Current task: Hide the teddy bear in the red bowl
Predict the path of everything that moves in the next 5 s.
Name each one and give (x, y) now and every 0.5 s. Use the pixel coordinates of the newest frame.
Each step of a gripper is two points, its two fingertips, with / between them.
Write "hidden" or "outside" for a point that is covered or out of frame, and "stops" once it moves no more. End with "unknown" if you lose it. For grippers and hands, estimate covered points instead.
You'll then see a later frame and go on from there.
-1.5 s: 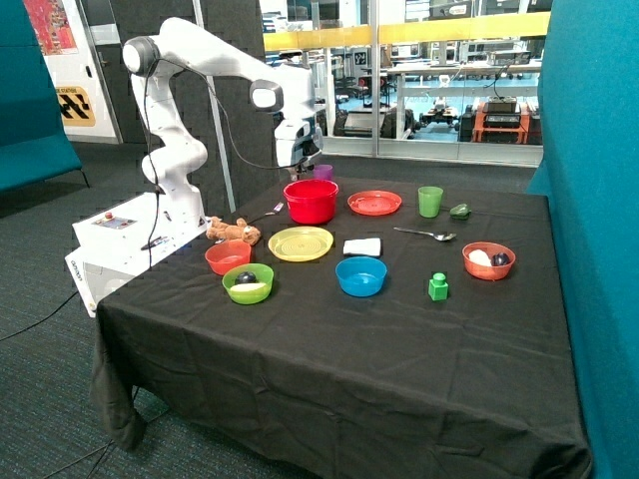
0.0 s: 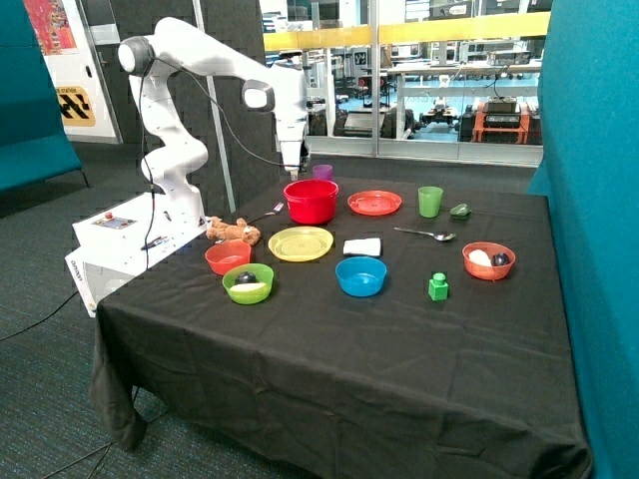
gripper: (296, 179)/(297, 173) (276, 196)/(277, 187) (257, 210)/(261, 199) (241, 220)/(248, 209) (232, 226)/(240, 215) (229, 233)/(237, 222) (227, 239)/(235, 228) (228, 241)/(236, 229) (230, 242)/(238, 231) stops

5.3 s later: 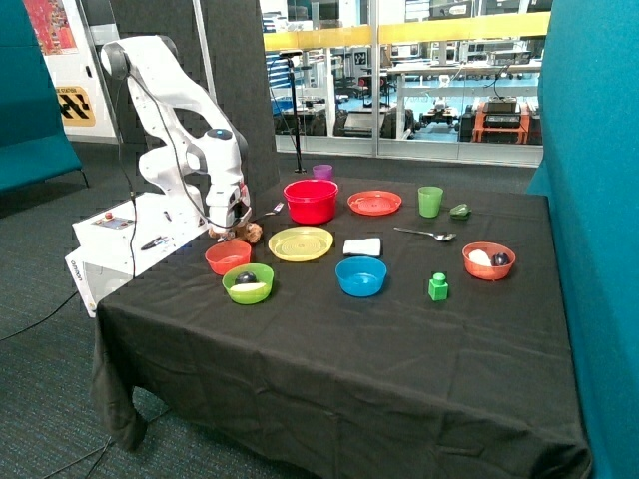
brown teddy bear: (236, 231) (252, 211) (268, 192) (288, 177) (299, 174) (304, 179) (309, 184) (311, 189) stops
gripper: (234, 236)/(238, 231) (245, 216)/(248, 212) (271, 194)/(273, 190) (290, 179)/(292, 175) (299, 175)/(302, 172) (306, 177)/(308, 174) (310, 186)/(313, 183) (311, 196)/(313, 192) stops

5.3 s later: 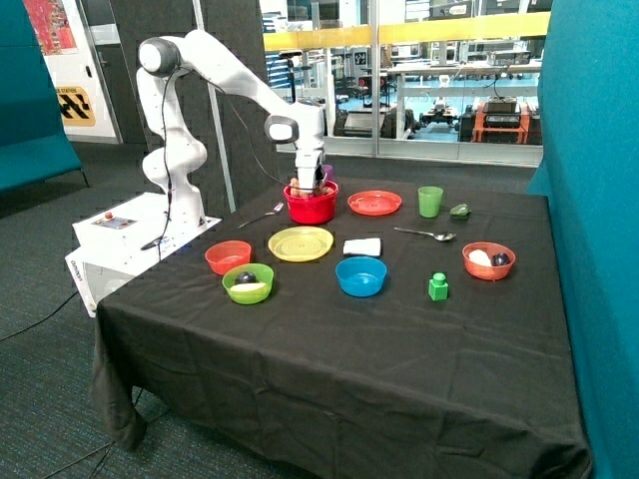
gripper: (313, 198)/(315, 195) (311, 202)/(315, 194) (313, 199)/(317, 190) (316, 187)/(318, 178) (313, 183)/(316, 174) (304, 195)/(312, 186) (300, 205)/(308, 196) (297, 217)/(303, 208) (291, 229)/(297, 220) (290, 245)/(297, 235) (289, 254)/(296, 244)

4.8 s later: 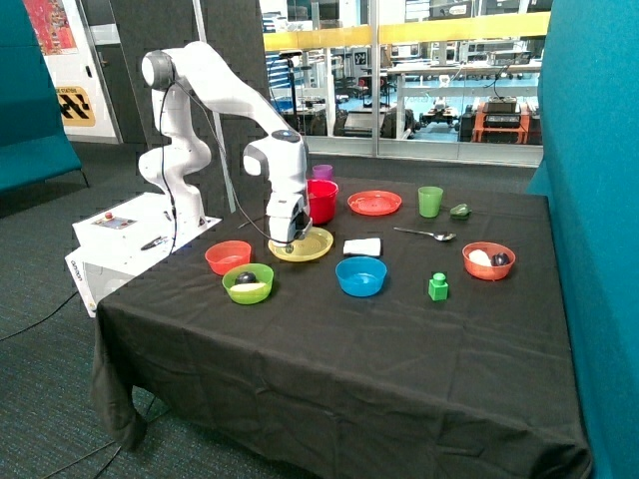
yellow plate: (301, 243) (301, 243) (301, 243) (301, 243) (301, 243) (301, 242) (301, 239) (301, 237) (305, 228) (304, 215) (303, 202)
gripper: (290, 250)/(296, 240) (288, 258)/(295, 248) (287, 262)/(294, 252) (289, 263)/(294, 255) (291, 262)/(294, 256) (290, 257)/(291, 257) (287, 255)/(288, 254) (290, 244)/(290, 243) (293, 229)/(294, 228) (293, 215)/(294, 215) (293, 201)/(294, 201)

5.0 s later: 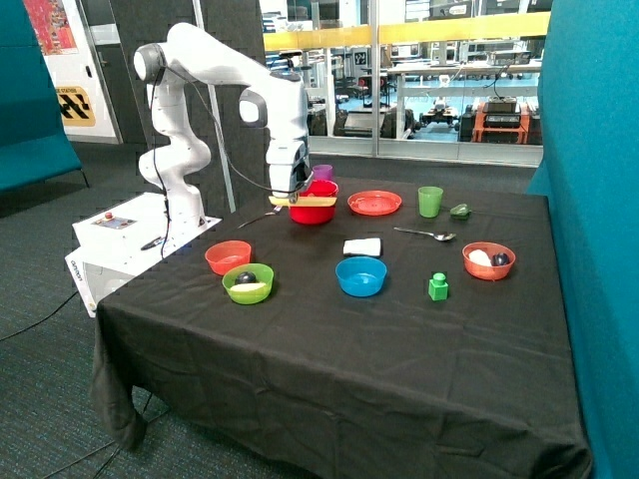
yellow plate: (303, 202) (302, 195) (302, 194) (307, 188) (307, 184) (309, 179) (312, 173) (313, 176) (313, 179) (310, 183) (309, 184)
gripper: (293, 201)/(294, 201) (295, 195)/(295, 194) (297, 194)/(297, 193) (304, 188)/(304, 188) (306, 183)/(306, 183) (309, 177)/(309, 177) (314, 171)/(314, 171) (316, 173)/(316, 172) (313, 181)/(313, 181) (310, 188)/(310, 187) (307, 194)/(307, 193)

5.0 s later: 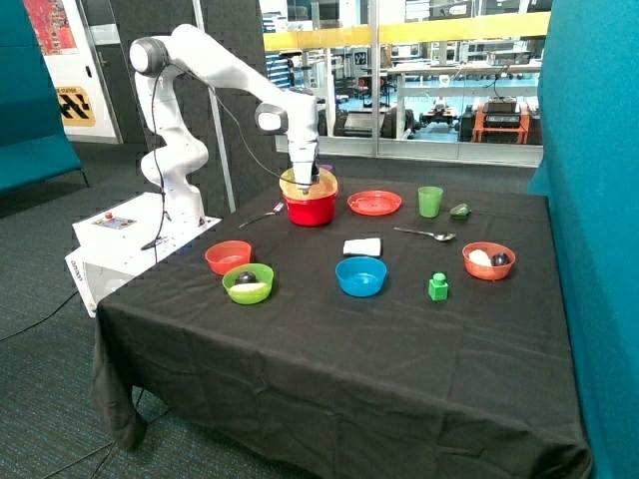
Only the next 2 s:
gripper: (307, 194)/(307, 193) (305, 198)/(306, 192) (302, 199)/(304, 191) (294, 191)/(298, 182) (290, 184)/(294, 176)

